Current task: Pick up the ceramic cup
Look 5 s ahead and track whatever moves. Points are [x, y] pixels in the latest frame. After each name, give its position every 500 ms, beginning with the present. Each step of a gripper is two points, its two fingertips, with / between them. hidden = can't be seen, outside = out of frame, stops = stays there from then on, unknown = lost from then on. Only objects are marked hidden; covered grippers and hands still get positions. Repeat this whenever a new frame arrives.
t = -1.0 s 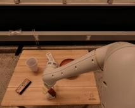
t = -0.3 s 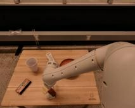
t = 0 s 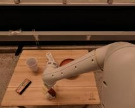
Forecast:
robot's right gripper: [55, 81]/[45, 94] [55, 81]/[45, 94] [55, 81]/[45, 94] [55, 81]/[45, 94] [53, 72]/[44, 86] [45, 65]/[38, 79] [39, 60]/[33, 73] [34, 59]/[29, 72] [32, 62]/[28, 76] [33, 65]/[29, 78] [33, 67]/[31, 74]

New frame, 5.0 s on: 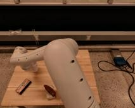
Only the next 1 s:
translucent white cup: [32, 65] [31, 63] [29, 61]
robot's right gripper: [33, 67]/[31, 74] [30, 68]/[30, 69] [29, 66]/[29, 67]

